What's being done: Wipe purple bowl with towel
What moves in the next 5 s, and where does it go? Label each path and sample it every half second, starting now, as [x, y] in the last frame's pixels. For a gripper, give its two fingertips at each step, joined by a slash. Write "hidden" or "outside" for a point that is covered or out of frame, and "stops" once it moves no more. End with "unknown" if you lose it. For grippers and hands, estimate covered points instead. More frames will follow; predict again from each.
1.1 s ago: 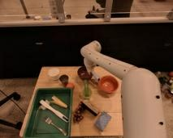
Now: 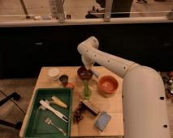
small blue-gray towel: [95, 73] [93, 72] [91, 69] [89, 67] [88, 68] [88, 71] [88, 73] [88, 74] [89, 74] [91, 73] [90, 72]
robot's right gripper: [88, 69]/[87, 68] [87, 67]/[86, 65] [85, 64]/[84, 63] [82, 62]/[81, 61] [81, 61]/[81, 60] [84, 65]/[84, 63] [85, 69]/[85, 67] [85, 71]/[85, 70] [86, 71]/[86, 70] [91, 70]/[90, 69] [86, 68]/[85, 67]

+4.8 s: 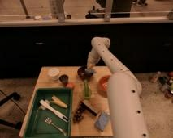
small blue-gray towel: [90, 72] [89, 72] [89, 73] [89, 74] [90, 73] [89, 72] [88, 72] [87, 73] [87, 74] [87, 74] [89, 73]
robot's right gripper: [88, 68]/[88, 67] [81, 68]/[81, 67] [81, 70]/[80, 69] [85, 73]/[84, 71] [87, 72]/[87, 71] [88, 70]/[87, 69] [84, 70]/[84, 69] [81, 71]/[80, 70] [82, 73]/[81, 72] [86, 73]/[86, 72] [89, 72]/[88, 71]

